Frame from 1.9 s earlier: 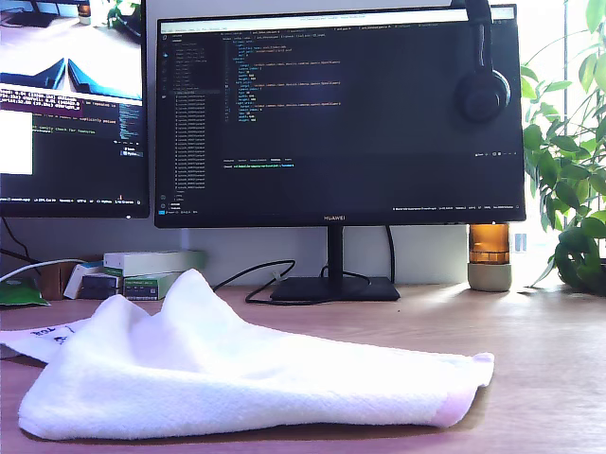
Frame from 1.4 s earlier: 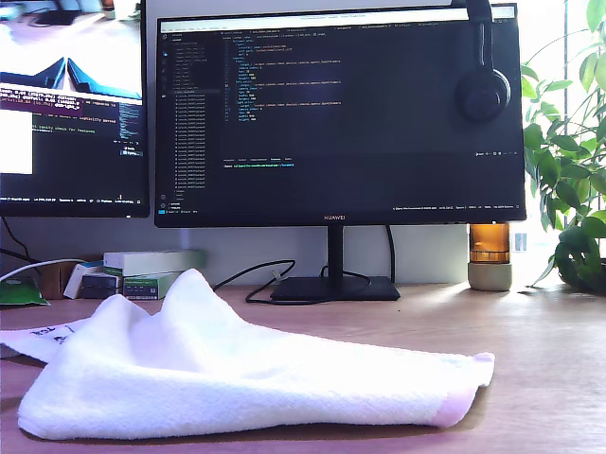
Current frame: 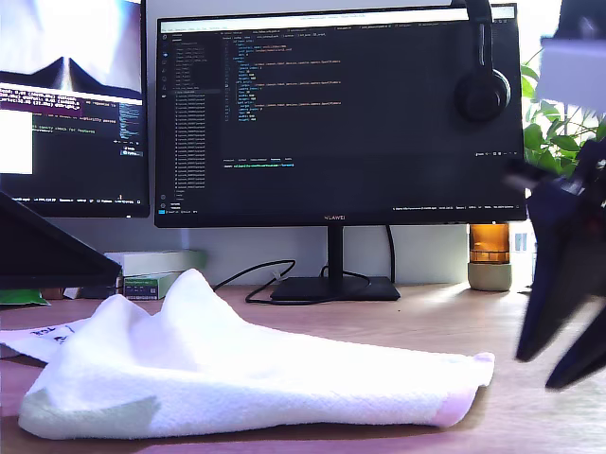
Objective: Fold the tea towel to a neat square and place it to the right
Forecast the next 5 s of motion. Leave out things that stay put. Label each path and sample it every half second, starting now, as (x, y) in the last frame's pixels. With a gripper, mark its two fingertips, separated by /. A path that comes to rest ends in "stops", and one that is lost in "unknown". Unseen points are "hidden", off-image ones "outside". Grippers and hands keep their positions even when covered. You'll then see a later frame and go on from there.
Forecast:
pastel striped tea towel: (218, 374) (218, 374) (218, 374) (216, 374) (209, 373) (194, 365) (179, 350) (170, 350) stops
left gripper: (120, 269)/(118, 276) (120, 268)/(118, 275) (121, 265)/(119, 272) (122, 261)/(119, 269) (126, 257)/(123, 264) (141, 239)/(137, 248) (152, 239)/(147, 250) (172, 234)/(167, 246) (244, 239)/(240, 250) (312, 282)/(306, 296) (302, 341)/(290, 363)
right gripper: (522, 358)/(550, 386) (484, 357)/(513, 388) (459, 361)/(489, 394) (454, 372)/(478, 399) (437, 363)/(451, 377) (360, 285)/(365, 291) (237, 211)/(243, 219) (233, 231)/(238, 238) (269, 233)/(274, 239) (275, 233)/(279, 240) (284, 234)/(288, 241)

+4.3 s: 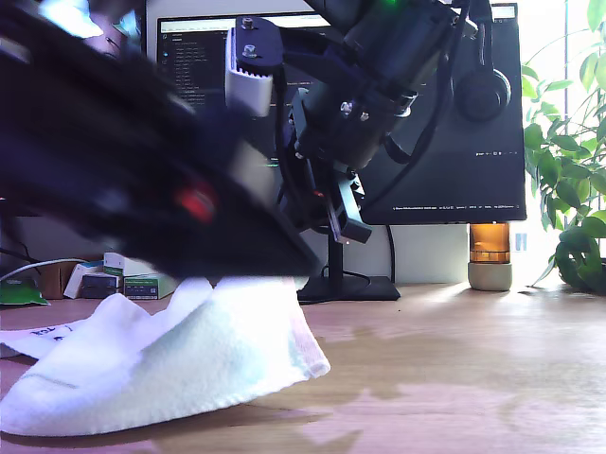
pastel striped tea towel: (169, 348) (170, 349) (170, 349) (170, 349) (170, 349) (176, 347) (186, 343) (195, 340) stops
left gripper: (316, 259)/(312, 269) (306, 317)/(297, 336) (300, 366)/(284, 389) (308, 375)/(283, 386) (309, 379)/(271, 391) (273, 384)/(238, 394) (213, 389)/(193, 396) (170, 381)/(163, 385) (196, 318)/(190, 321) (206, 316)/(204, 330) (214, 329)/(215, 358)
right gripper: (271, 233)/(276, 239) (280, 234)/(285, 240) (287, 235)/(291, 241) (285, 234)/(290, 240) (288, 233)/(293, 240) (302, 238)/(307, 244) (321, 246)/(327, 252) (338, 253)/(344, 259) (344, 257)/(350, 261) stops

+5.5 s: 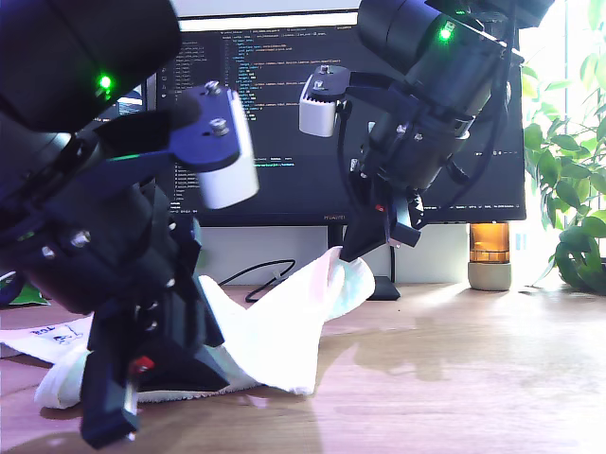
pastel striped tea towel: (197, 340) (196, 336) (196, 336) (196, 336) (196, 336) (196, 336) (196, 336) (194, 337) (179, 340) (161, 344) (142, 346)
left gripper: (221, 342)/(226, 385) (208, 326)/(214, 364) (212, 307)/(218, 343) (211, 299)/(214, 335) (223, 293)/(220, 329) (219, 307)/(213, 344) (220, 328)/(215, 363) (203, 352)/(199, 367) (158, 336)/(154, 344) (107, 308)/(103, 316) (59, 315)/(53, 322)
right gripper: (341, 255)/(347, 261) (342, 253)/(347, 258) (342, 252)/(347, 257) (342, 252)/(347, 256) (341, 252)/(347, 256) (339, 252)/(345, 256) (339, 252)/(345, 256) (339, 252)/(345, 257) (323, 265)/(329, 271) (302, 281)/(310, 287) (267, 309)/(275, 316)

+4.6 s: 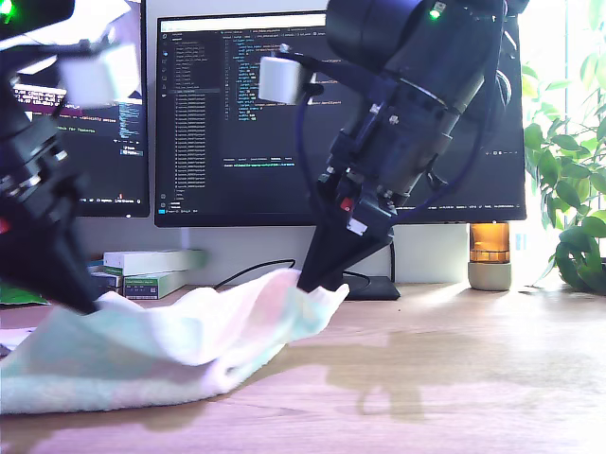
pastel striped tea towel: (157, 345) (138, 347) (118, 351) (104, 356) (94, 360) (93, 360) (105, 360) (113, 359) (116, 359) stops
left gripper: (97, 303)/(93, 310) (50, 318)/(43, 324) outside outside outside outside outside outside (29, 349)/(4, 390) (69, 334)/(22, 384) (97, 356)/(51, 407)
right gripper: (298, 285)/(306, 290) (259, 315)/(267, 322) (229, 361)/(237, 368) (228, 369)/(235, 376) (232, 368)/(240, 375) (232, 368)/(240, 375) (245, 361)/(253, 368) (251, 354)/(258, 361) (248, 349)/(256, 356) (246, 345)/(253, 351) (246, 340)/(253, 346)

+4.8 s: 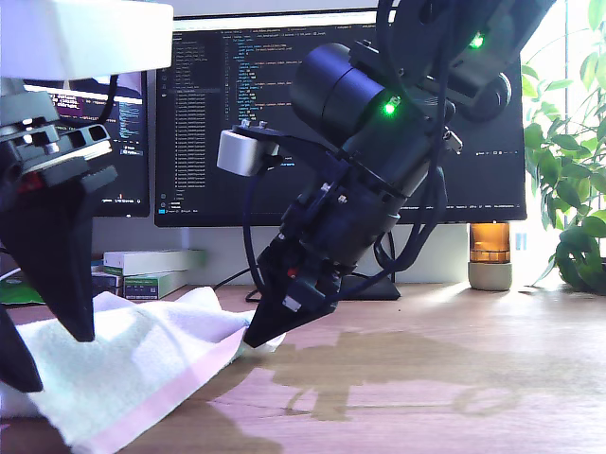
pastel striped tea towel: (118, 358) (120, 358) (121, 358) (122, 350) (130, 306) (153, 251) (168, 188) (183, 171) (206, 151) (199, 163) (217, 169)
left gripper: (86, 339)/(34, 389) (114, 383)/(77, 434) (115, 413)/(95, 448) (122, 336)/(113, 349) (133, 204)/(126, 210) (142, 109)/(135, 115) (146, 19)/(141, 20) (154, 0)/(148, 0) outside outside outside
right gripper: (244, 340)/(252, 347) (248, 339)/(255, 345) (250, 338)/(257, 344) (273, 340)/(281, 346) (287, 281)/(295, 287) (307, 186)/(314, 192) (319, 86)/(327, 91) (339, 56)/(347, 61) (383, 0)/(391, 0) outside outside

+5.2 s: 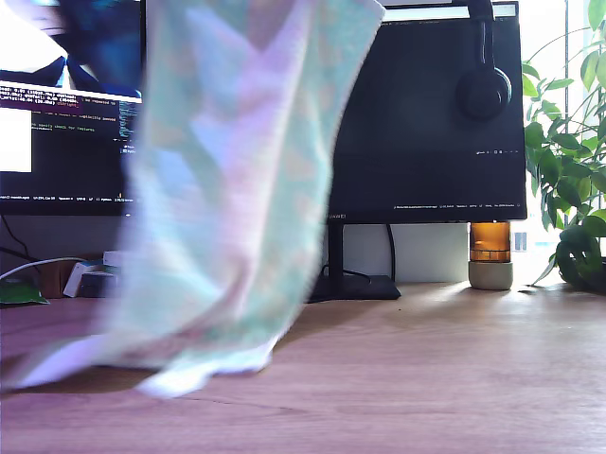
pastel striped tea towel: (227, 170) (201, 156) (265, 128) (270, 140) (276, 137) (254, 141) (222, 137) (223, 161) (237, 162) (229, 191) (214, 230)
left gripper: outside outside outside outside outside outside outside (173, 1)/(167, 5) (165, 13)/(157, 19) (125, 51)/(116, 58) (84, 87)/(73, 94)
right gripper: outside outside outside outside outside outside outside (285, 8)/(291, 11) (309, 6)/(316, 7) (305, 39)/(313, 43) (321, 98)/(331, 102)

